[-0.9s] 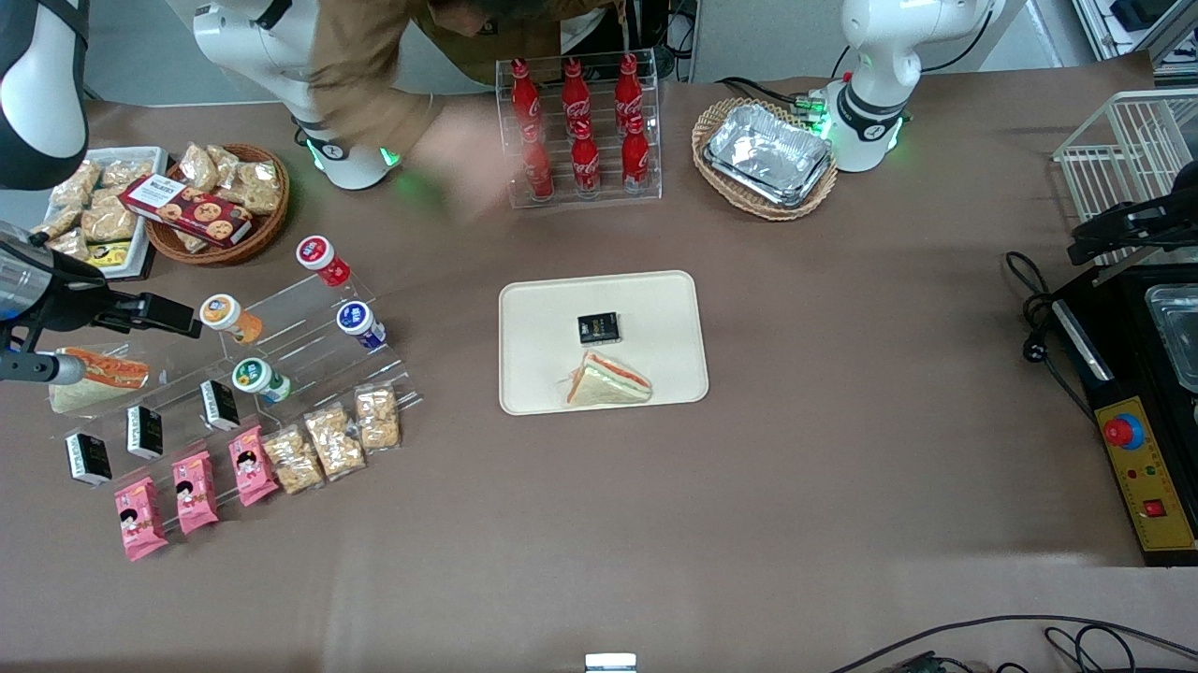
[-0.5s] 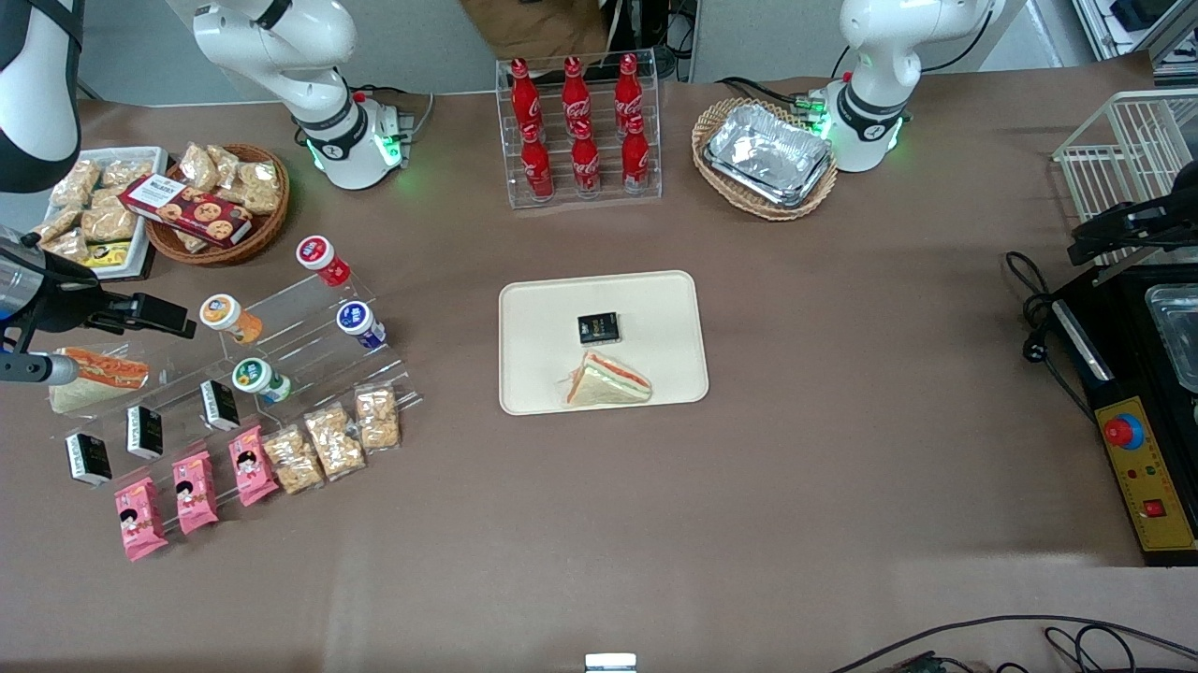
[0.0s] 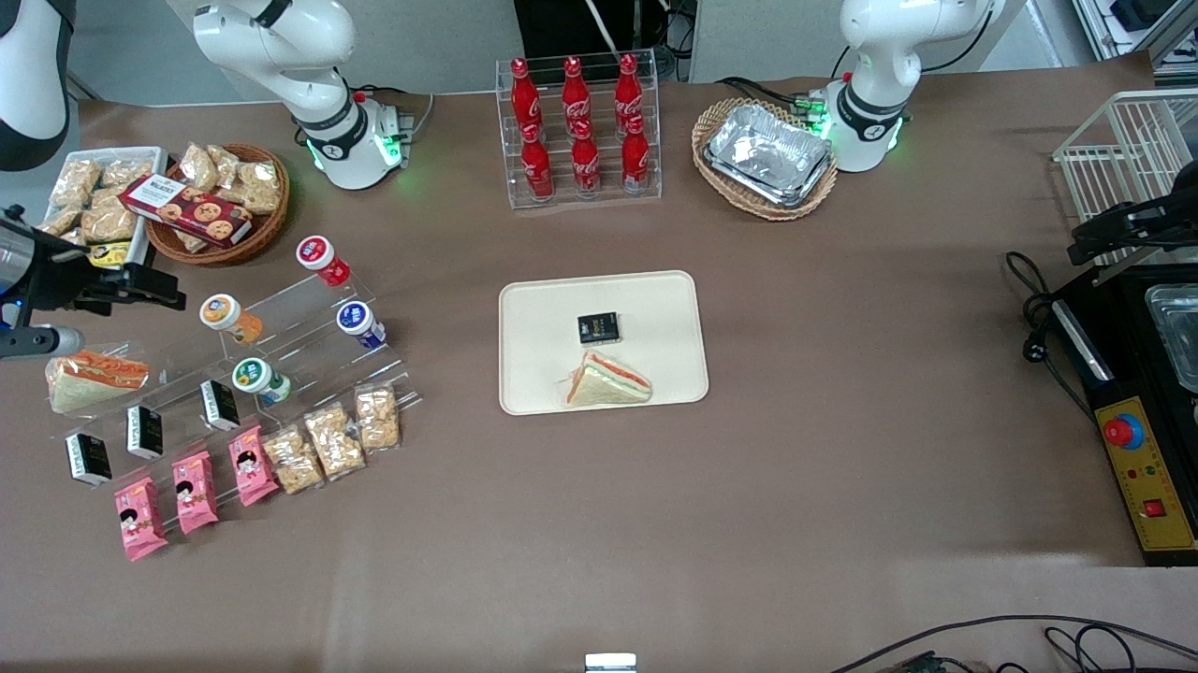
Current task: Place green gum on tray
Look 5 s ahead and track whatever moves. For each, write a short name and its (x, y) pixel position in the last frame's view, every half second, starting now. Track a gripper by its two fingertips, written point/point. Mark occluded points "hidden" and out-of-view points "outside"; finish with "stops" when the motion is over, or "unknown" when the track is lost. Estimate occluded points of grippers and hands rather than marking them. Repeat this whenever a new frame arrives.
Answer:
green gum bottle: (260, 380) (260, 380) (260, 380) (260, 380) (258, 380) (254, 381) (209, 355) (223, 318) (341, 300) hidden hidden
gripper: (114, 308)/(181, 302) (131, 344)/(193, 321) (185, 370)/(240, 348) (210, 385)/(262, 364) (233, 390)/(276, 373) (234, 390)/(266, 378) (175, 360)/(211, 345) (147, 311)/(187, 298) (322, 288)/(361, 282) (453, 301)/(487, 298) (514, 303)/(545, 301)

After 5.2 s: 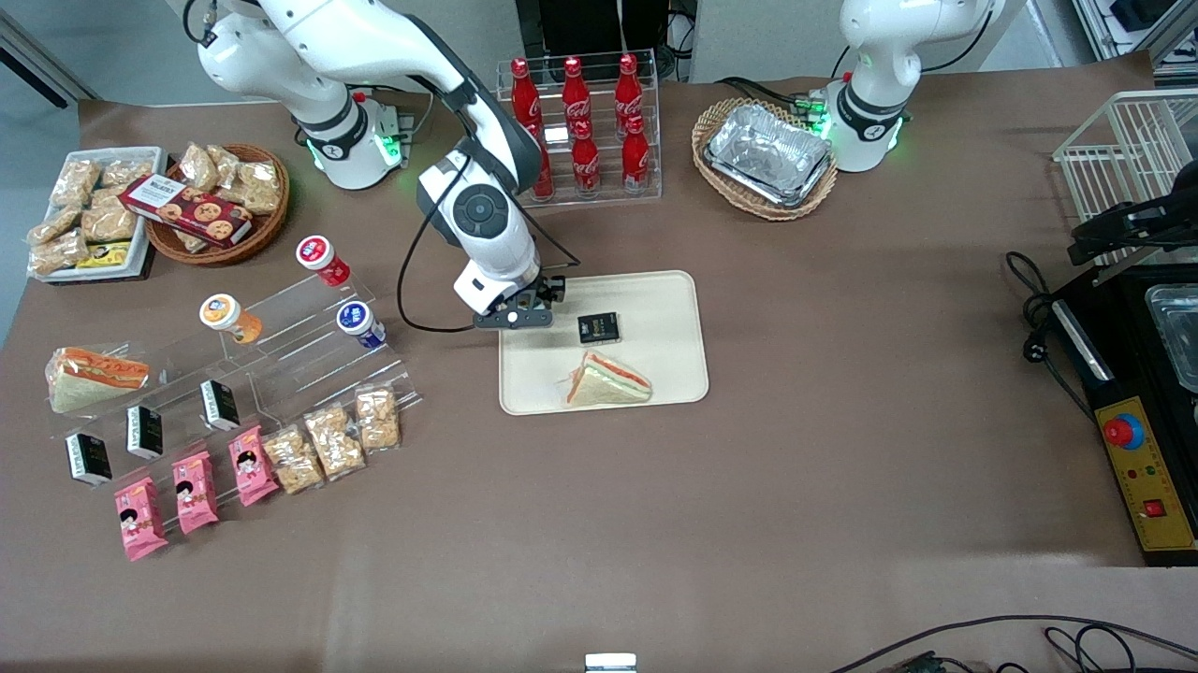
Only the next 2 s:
gripper: (520, 307)/(550, 306) (521, 314)/(550, 313) (504, 320)/(551, 320) (370, 343)/(422, 339) (245, 323)/(301, 326)

